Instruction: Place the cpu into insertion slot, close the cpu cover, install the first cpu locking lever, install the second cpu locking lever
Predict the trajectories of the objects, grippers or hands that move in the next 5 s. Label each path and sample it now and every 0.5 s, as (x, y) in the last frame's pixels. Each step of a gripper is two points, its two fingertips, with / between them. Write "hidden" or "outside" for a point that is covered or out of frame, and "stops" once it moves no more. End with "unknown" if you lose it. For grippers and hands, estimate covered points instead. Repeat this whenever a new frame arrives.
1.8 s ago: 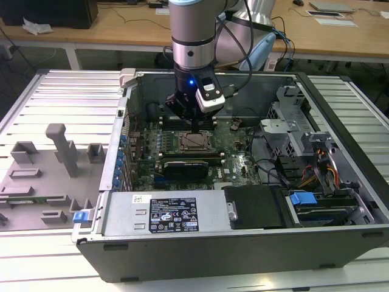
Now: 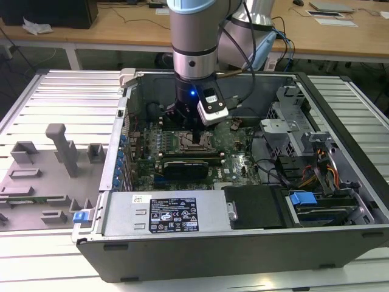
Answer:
metal CPU locking lever: (204, 141) (203, 141) (201, 143) (199, 144) (197, 146) (195, 147) (194, 149) stops
gripper: (197, 142)/(196, 142) (196, 144)/(195, 144) (194, 144)/(194, 144) (192, 146)/(192, 146) (188, 149)/(188, 149) (186, 148)/(186, 148) (185, 149)/(185, 149) (181, 150)/(180, 150) stops

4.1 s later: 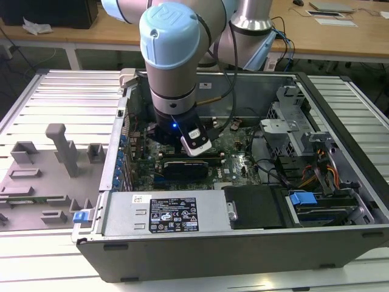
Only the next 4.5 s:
gripper: (178, 150)/(178, 150) (178, 150)/(178, 150) (178, 149)/(178, 149) (178, 148)/(177, 148) (177, 149)/(177, 149) (177, 148)/(177, 148) (177, 149)/(177, 149) (178, 146)/(177, 146) (178, 141)/(178, 141) (189, 141)/(189, 141)

